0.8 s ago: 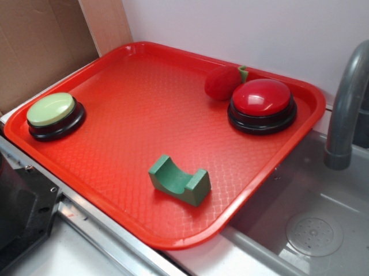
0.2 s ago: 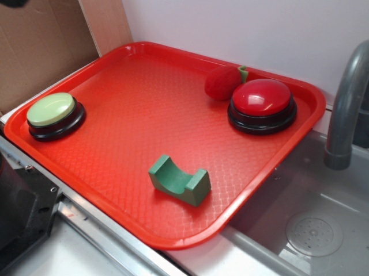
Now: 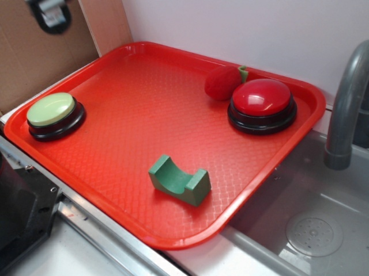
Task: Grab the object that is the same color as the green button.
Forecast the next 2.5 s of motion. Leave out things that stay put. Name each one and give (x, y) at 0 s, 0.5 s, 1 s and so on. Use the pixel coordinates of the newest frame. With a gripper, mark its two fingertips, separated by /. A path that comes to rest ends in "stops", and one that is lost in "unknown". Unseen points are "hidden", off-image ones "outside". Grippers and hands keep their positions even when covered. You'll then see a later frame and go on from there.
green arch block: (180, 182) (180, 182) (180, 182) (183, 176) (183, 171) (178, 155)
robot's right gripper: (54, 4)/(66, 26) (137, 59)/(121, 96) (179, 138)/(154, 174) (199, 161)/(175, 198) (189, 162)/(171, 189) (182, 130)/(175, 155)

